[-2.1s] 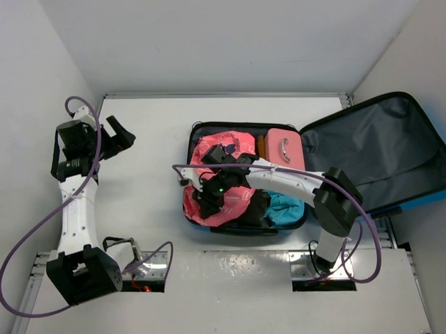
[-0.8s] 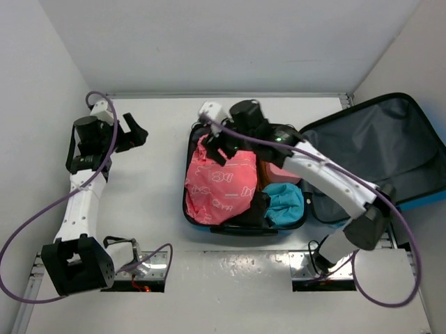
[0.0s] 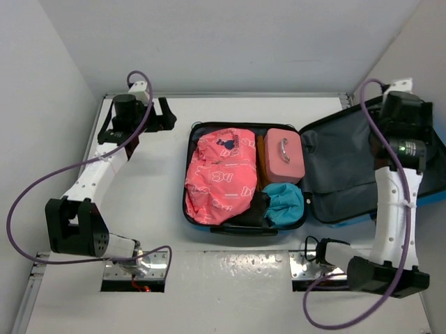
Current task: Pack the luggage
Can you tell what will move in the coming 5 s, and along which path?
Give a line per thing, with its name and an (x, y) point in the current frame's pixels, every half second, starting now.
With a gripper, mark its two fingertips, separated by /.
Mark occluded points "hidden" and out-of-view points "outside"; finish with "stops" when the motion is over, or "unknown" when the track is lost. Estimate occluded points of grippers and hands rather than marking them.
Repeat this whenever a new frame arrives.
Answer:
blue suitcase with fish print: (314, 166) (314, 166) (314, 166) (302, 163) (276, 153) (302, 160) (295, 173) (295, 173) (295, 173) (271, 169) (251, 166)
pink patterned garment: (221, 175) (221, 175) (221, 175) (213, 174) (211, 174) (210, 174) (210, 174) (210, 174) (210, 174) (187, 165) (168, 159)
robot's left gripper: (153, 118)/(175, 117) (157, 111)/(179, 110) (157, 113)/(179, 112) (141, 128)/(161, 121) (148, 170)/(168, 161) (153, 171)/(172, 162) (158, 169)/(177, 162) (151, 145)/(172, 141) (162, 153)/(180, 154) (162, 158)/(169, 157) (122, 149)/(140, 145)
robot's right gripper: (391, 136)/(425, 134) (417, 157)/outside (434, 162)/outside (432, 153)/(434, 152) (361, 81)/(364, 80) (197, 143)/(200, 137) (282, 80)/(300, 72) (341, 160)/(355, 158) (328, 154)/(342, 152) (345, 149)/(366, 148) (361, 155)/(382, 156)

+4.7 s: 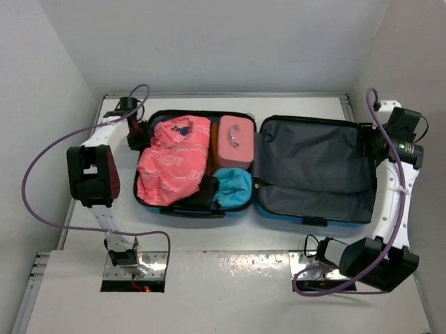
blue suitcase with fish print: (256, 167) (247, 166) (244, 165) (243, 163) (248, 146) (257, 125) (274, 127) (275, 130) (275, 130) (270, 130) (259, 133)
pink patterned garment: (174, 160) (164, 159) (160, 158) (160, 158) (165, 159) (194, 149) (255, 166) hidden (263, 167) (256, 167) (239, 166)
robot's left gripper: (143, 150)/(149, 149) (123, 145)/(145, 140) (101, 117)/(124, 107) (99, 150)/(119, 140) (109, 162)/(130, 156) (138, 158)/(159, 151) (206, 161)/(221, 151) (167, 145)/(180, 131) (177, 156)/(196, 148) (162, 151)/(180, 142) (146, 140)/(163, 127)
robot's right gripper: (360, 151)/(382, 151) (352, 164)/(372, 165) (348, 178)/(365, 180) (353, 180)/(354, 180) (355, 106)/(356, 105) (308, 67)/(309, 66) (228, 116)/(228, 111) (212, 111)/(221, 94) (342, 86)/(351, 84) (360, 116)/(366, 116) (316, 153)/(319, 152)

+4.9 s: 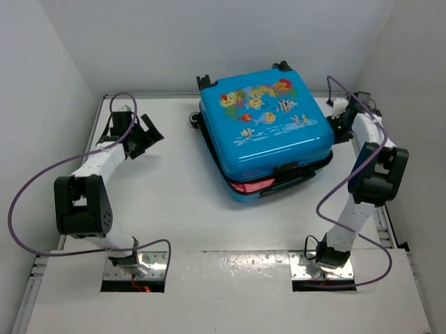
blue suitcase with fish print: (264, 131) (227, 140) (227, 140) (227, 141) (208, 141) (206, 141) (206, 141) (206, 141) (206, 141) (208, 140) (218, 136)
pink patterned garment: (245, 167) (195, 159) (194, 159) (194, 159) (176, 152) (173, 148) (173, 148) (173, 148) (173, 148) (175, 145) (186, 126)
robot's left gripper: (146, 149)/(163, 137) (161, 115)/(178, 107) (173, 114)/(186, 116) (172, 119)/(183, 123) (191, 126)/(202, 136) (111, 129)/(133, 118) (109, 176)/(129, 160) (115, 184)/(134, 168) (126, 192)/(141, 175) (133, 202)/(148, 185) (149, 174)/(161, 158)
robot's right gripper: (326, 144)/(329, 143) (287, 164)/(288, 164) (290, 151)/(292, 150) (289, 148)/(291, 147) (269, 155)/(271, 154) (248, 182)/(249, 180) (278, 146)/(285, 142) (306, 123)/(318, 124) (283, 116)/(289, 120) (248, 115)/(251, 117) (263, 133)/(263, 134)

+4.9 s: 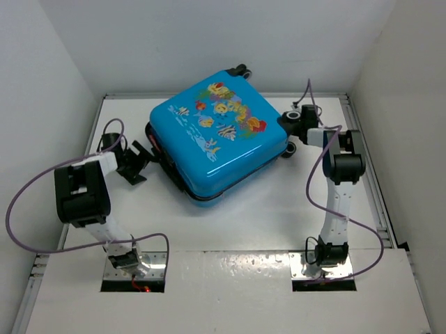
blue suitcase with fish print: (217, 136) (223, 133) (224, 132) (226, 132) (226, 131) (222, 129) (215, 131) (211, 131) (216, 132) stops
pink patterned garment: (185, 127) (192, 120) (194, 119) (195, 119) (196, 119) hidden hidden hidden hidden hidden hidden
robot's left gripper: (148, 177)/(160, 161) (146, 160)/(160, 145) (140, 128)/(158, 119) (155, 132)/(173, 125) (155, 130)/(174, 124) (142, 120)/(163, 116) (132, 133)/(153, 124) (128, 158)/(143, 144) (147, 151)/(160, 141) (150, 153)/(162, 145) (155, 157)/(167, 149)
robot's right gripper: (261, 132)/(262, 133) (276, 125)/(279, 128) (289, 79)/(294, 81) (264, 115)/(267, 116) (261, 111)/(264, 111) (259, 107)/(265, 104) (255, 92)/(268, 86) (276, 97)/(287, 93) (283, 153)/(292, 149) (271, 178)/(277, 175) (265, 183)/(272, 180)

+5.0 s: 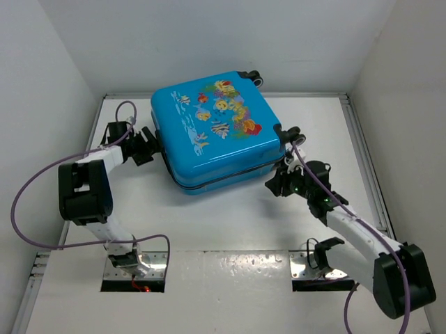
robot's left gripper: (155, 157)/(167, 149) (160, 150)/(169, 144) (156, 153)/(169, 144) (164, 148)/(168, 145) (164, 147)/(166, 146) (164, 148)/(166, 147) (163, 148)/(166, 147) (164, 148)/(167, 147) (160, 151)/(166, 147) stops
robot's right gripper: (265, 183)/(271, 180) (256, 175)/(264, 172) (259, 170)/(260, 170) (262, 170)/(262, 170) (268, 169)/(268, 169) (265, 168)/(266, 167) (256, 181)/(267, 175) (256, 170)/(265, 166) (258, 168)/(258, 168) (258, 167)/(259, 167) (268, 167)/(268, 167)

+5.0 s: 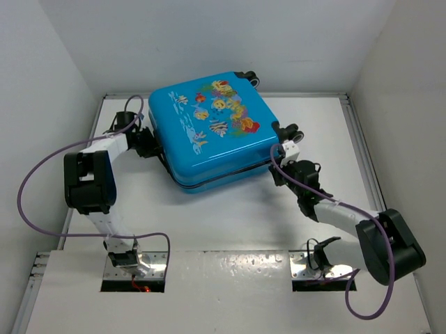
blue suitcase with fish print: (214, 131) (213, 130) (214, 125) (212, 118) (211, 112) (208, 111) (211, 109) (215, 119) (213, 128) (205, 139) (193, 141)
robot's left gripper: (159, 154)/(161, 153) (156, 152)/(158, 150) (156, 146)/(158, 145) (156, 142)/(159, 141) (156, 140)/(159, 139) (153, 136)/(156, 135) (140, 131)/(160, 126) (150, 134)/(168, 130) (147, 92)/(157, 86) (102, 133)/(121, 123) (121, 176)/(137, 166)
robot's right gripper: (270, 166)/(270, 166) (281, 161)/(281, 160) (282, 153)/(282, 153) (284, 129)/(284, 129) (274, 113)/(275, 113) (257, 94)/(257, 94) (271, 112)/(281, 111) (267, 128)/(278, 124) (273, 128)/(285, 123) (255, 160)/(261, 152) (232, 178)/(238, 165)

